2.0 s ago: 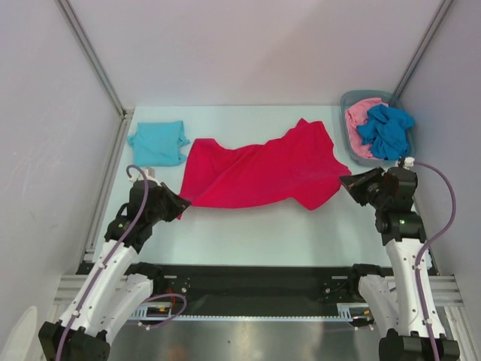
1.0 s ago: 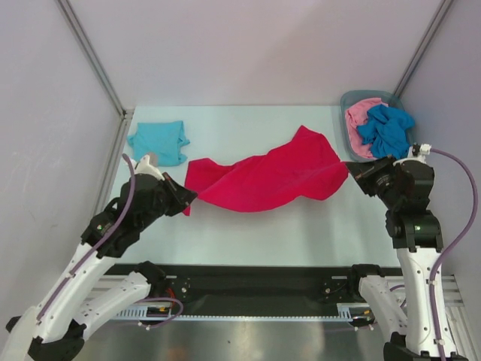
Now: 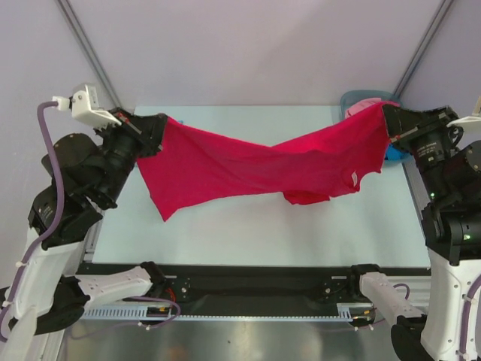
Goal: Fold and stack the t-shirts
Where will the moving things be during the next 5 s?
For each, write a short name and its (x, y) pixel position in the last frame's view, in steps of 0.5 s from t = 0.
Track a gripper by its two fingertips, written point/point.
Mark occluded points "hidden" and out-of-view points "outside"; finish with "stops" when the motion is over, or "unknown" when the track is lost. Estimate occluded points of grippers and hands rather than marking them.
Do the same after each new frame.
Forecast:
red t-shirt: (263, 162) (272, 153) (280, 144) (284, 137) (283, 130) (280, 136) (285, 132) (267, 182) (288, 182) (284, 167) (274, 165)
robot's left gripper: (165, 114)/(165, 114) (179, 55)/(179, 55) (120, 71)/(120, 71) (158, 26)/(158, 26) (206, 55)/(206, 55) (211, 79)/(211, 79) (214, 91)/(214, 91) (170, 143)/(170, 143) (175, 121)/(175, 121) (151, 125)/(151, 125) (146, 115)/(146, 115)
robot's right gripper: (387, 104)/(387, 104) (386, 39)/(386, 39) (455, 55)/(455, 55) (395, 34)/(395, 34) (348, 54)/(348, 54) (324, 87)/(324, 87) (337, 77)/(337, 77) (376, 121)/(376, 121) (407, 71)/(407, 71) (394, 87)/(394, 87) (410, 76)/(410, 76)

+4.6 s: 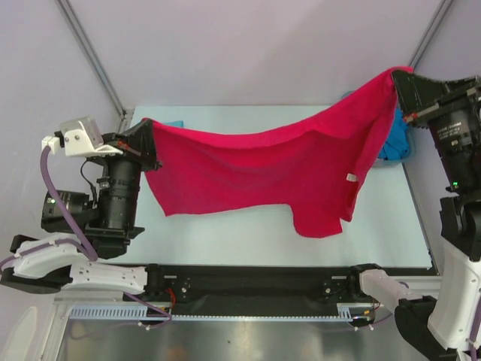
red t-shirt: (280, 163) (271, 165) (263, 167) (266, 162) (263, 165) (260, 168) stops
robot's left gripper: (151, 119)/(151, 119) (145, 117)/(145, 117) (158, 86)/(158, 86) (196, 91)/(196, 91) (200, 100)/(219, 98) (194, 106)/(220, 102) (192, 177)/(216, 171) (193, 198)/(213, 187) (192, 215)/(210, 203) (201, 212)/(218, 200) (205, 202)/(222, 189)
robot's right gripper: (399, 70)/(399, 70) (410, 78)/(410, 78) (358, 66)/(358, 66) (332, 84)/(332, 84) (312, 104)/(313, 106) (310, 88)/(321, 95) (317, 154)/(330, 162) (323, 186)/(333, 195) (324, 207)/(333, 218) (319, 218)/(327, 229) (316, 214)/(324, 225)

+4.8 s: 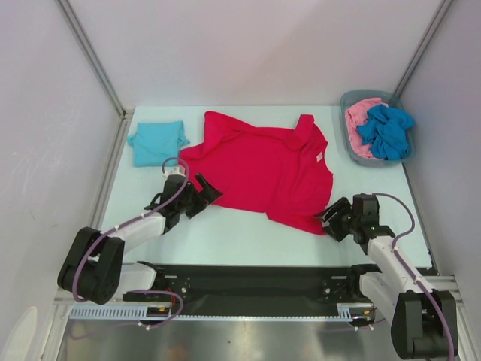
red t-shirt: (259, 169) (259, 169) (259, 169) (259, 169) (259, 169) (259, 169) (259, 169) (259, 170) (259, 175) (258, 182) (259, 187)
robot's left gripper: (204, 206)/(221, 193) (206, 202)/(222, 189) (206, 200)/(222, 188) (207, 198)/(223, 186) (198, 214)/(214, 201) (200, 203)/(214, 191) (209, 198)/(221, 188) (215, 206)/(215, 206) (224, 214)/(224, 214) (222, 233)/(222, 233) (221, 237)/(221, 237)
robot's right gripper: (315, 216)/(323, 227) (325, 209)/(333, 220) (325, 221)/(333, 232) (320, 223)/(327, 234) (320, 222)/(327, 233) (317, 222)/(324, 233) (313, 222)/(316, 225) (318, 221)/(318, 221) (320, 217)/(320, 217) (327, 199)/(327, 199) (328, 208)/(328, 208)

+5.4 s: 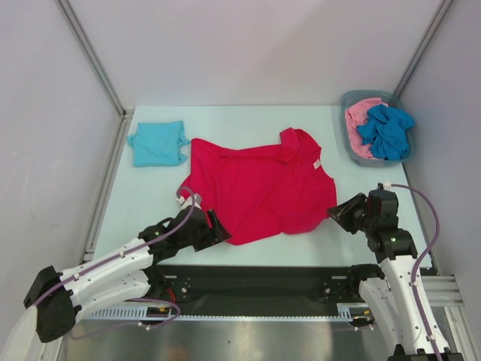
robot's left gripper: (215, 241)/(230, 235) (214, 242)/(230, 236) (207, 241)/(227, 234) (189, 229)/(212, 220) (178, 241)/(202, 230) (182, 239)/(203, 228) (195, 234)/(196, 233) (188, 235)/(207, 226) (178, 241)/(198, 229) (174, 237)/(191, 224) (178, 240)/(193, 227)
robot's right gripper: (329, 211)/(331, 213) (334, 210)/(338, 215) (320, 222)/(324, 226) (317, 214)/(321, 218) (317, 211)/(321, 215) (320, 210)/(323, 214) (319, 211)/(322, 215) (318, 211)/(321, 215) (317, 211)/(320, 215) stops

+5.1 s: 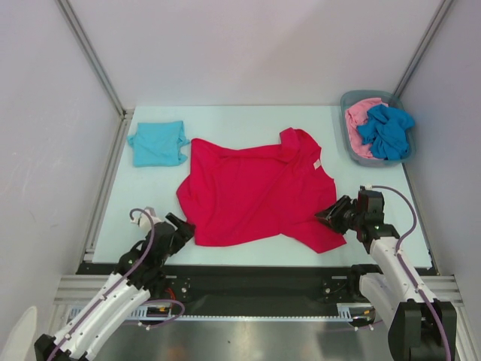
robot's left gripper: (179, 238)/(193, 226) (180, 237)/(190, 224) (180, 241)/(192, 229) (181, 235)/(191, 226) (184, 233)/(190, 228) (184, 237)/(188, 233) (183, 236)/(187, 233) (184, 231)/(185, 230) (183, 230)/(183, 230) (176, 229)/(176, 229) (165, 236)/(166, 235)

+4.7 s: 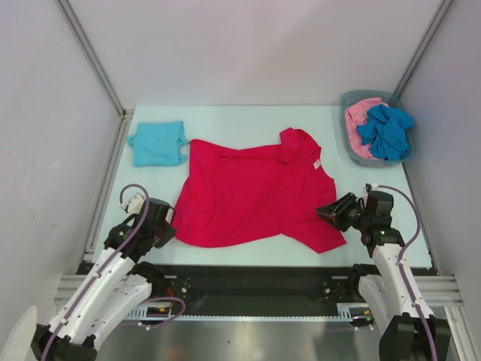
robot's left gripper: (171, 232)/(171, 232) (162, 242)/(169, 235) (174, 220)/(190, 208) (196, 168)/(215, 158) (202, 157)/(220, 148) (202, 155)/(220, 146) (204, 157)/(222, 147) (203, 163)/(221, 153) stops
robot's right gripper: (317, 209)/(319, 213) (316, 209)/(318, 212) (319, 203)/(321, 207) (312, 162)/(315, 166) (287, 156)/(290, 159) (298, 148)/(303, 151) (298, 153)/(303, 157) (289, 155)/(293, 159) (291, 152)/(291, 152) (288, 125)/(288, 125) (279, 113)/(282, 116)

